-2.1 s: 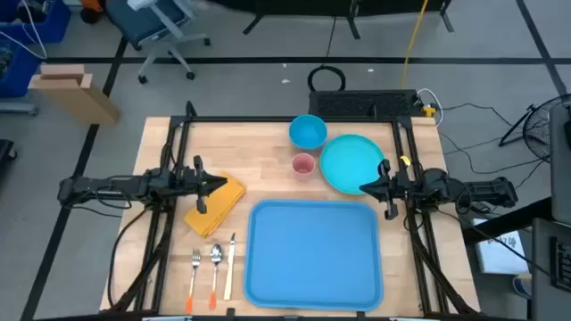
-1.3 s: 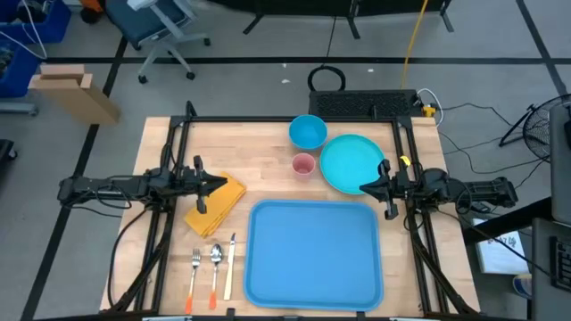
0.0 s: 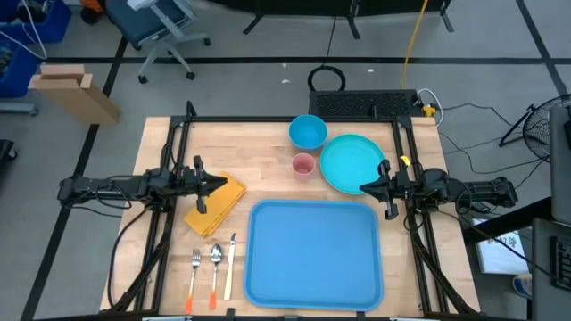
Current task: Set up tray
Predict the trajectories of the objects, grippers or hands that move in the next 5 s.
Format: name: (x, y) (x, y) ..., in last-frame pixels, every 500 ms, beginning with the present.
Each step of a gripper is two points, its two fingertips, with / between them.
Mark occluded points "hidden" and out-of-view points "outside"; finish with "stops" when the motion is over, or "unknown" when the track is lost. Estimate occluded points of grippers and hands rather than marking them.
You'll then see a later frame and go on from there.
robot's right gripper: (358, 190)/(358, 190) (358, 190)/(358, 190) (358, 190)/(358, 190) (358, 190)/(358, 190) (358, 190)/(358, 190) (361, 187)/(361, 187) (375, 146)/(375, 146) (372, 125)/(372, 125) (372, 123)/(372, 122) (363, 137)/(374, 127) (365, 145)/(376, 135)

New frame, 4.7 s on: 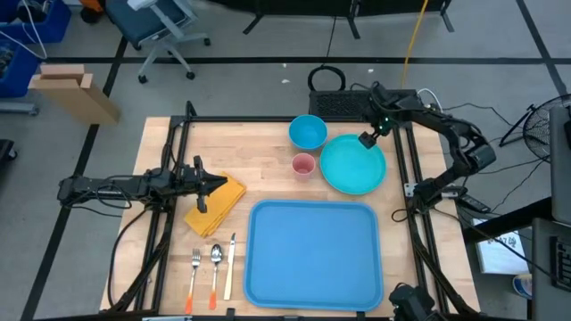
teal plate: (352, 164) (352, 164) (352, 164) (352, 164) (350, 162) (348, 156) (349, 136) (347, 170) (344, 219) (344, 245) (344, 250)
robot's right gripper: (365, 141)/(377, 130) (364, 146)/(375, 136) (365, 144)/(373, 138) (367, 147)/(372, 143) (366, 153)/(366, 153) (374, 136)/(374, 136) (377, 113)/(377, 113) (369, 142)/(369, 142) (353, 182)/(353, 182) (349, 210)/(349, 210) (350, 217)/(350, 217)

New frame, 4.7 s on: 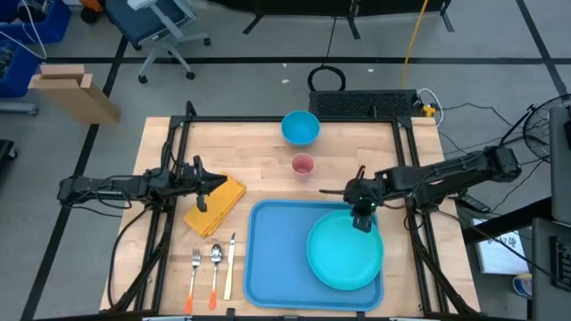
robot's left gripper: (228, 178)/(228, 180) (228, 178)/(228, 180) (228, 178)/(228, 180) (228, 178)/(228, 180) (228, 178)/(228, 180) (228, 178)/(228, 180) (227, 164)/(227, 165) (264, 121)/(265, 122) (299, 102)/(300, 105) (294, 104)/(299, 118) (297, 107)/(302, 120)
robot's right gripper: (350, 214)/(350, 214) (350, 219)/(350, 219) (347, 219)/(348, 215) (346, 214)/(346, 208) (341, 198)/(341, 198) (348, 186)/(348, 186) stops

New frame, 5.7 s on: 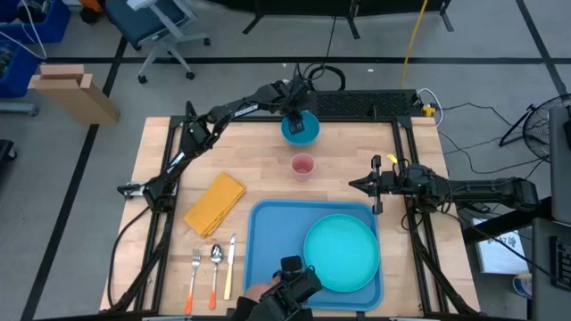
blue bowl: (301, 128) (301, 124) (299, 112) (287, 152) (279, 169) (272, 198) (300, 235) (328, 246) (342, 250) stops
robot's left gripper: (298, 111)/(300, 118) (301, 111)/(301, 112) (293, 98)/(293, 98) (297, 141)/(297, 142) (287, 140)/(287, 141) (280, 177)/(279, 178) (308, 214)/(308, 214) (339, 223)/(339, 223) (348, 225)/(348, 225) stops
robot's right gripper: (349, 184)/(349, 184) (349, 183)/(349, 183) (349, 184)/(349, 184) (349, 184)/(349, 184) (349, 185)/(349, 185) (349, 187)/(349, 187) (349, 182)/(349, 182) (349, 178)/(349, 178) (351, 169)/(351, 169) stops

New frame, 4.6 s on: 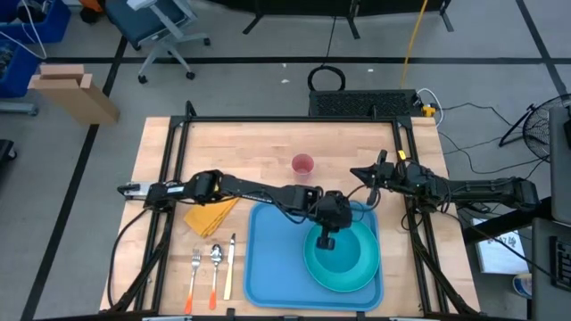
robot's left gripper: (344, 226)/(344, 226) (346, 228)/(345, 229) (346, 229)/(346, 231) (350, 224)/(347, 234) (302, 227)/(302, 228) (302, 226)/(302, 226) (312, 239)/(312, 239) (318, 241)/(318, 241) (321, 241)/(321, 241) (316, 232)/(316, 232) (322, 241)/(322, 241)

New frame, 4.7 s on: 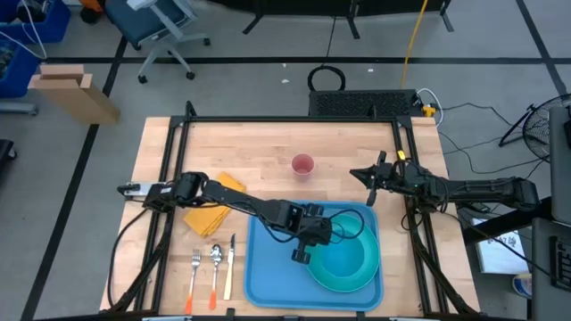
robot's left gripper: (320, 238)/(320, 238) (323, 241)/(323, 241) (309, 217)/(309, 217) (276, 195)/(276, 195) (245, 178)/(245, 178) (236, 181)/(236, 181) (234, 173)/(235, 175) stops
robot's right gripper: (350, 171)/(350, 171) (350, 171)/(350, 171) (350, 172)/(350, 172) (350, 172)/(350, 172) (350, 173)/(350, 173) (350, 173)/(350, 173) (338, 150)/(338, 150) (310, 130)/(314, 125) (304, 149)/(310, 139) (304, 157)/(308, 145) (303, 155)/(307, 143)

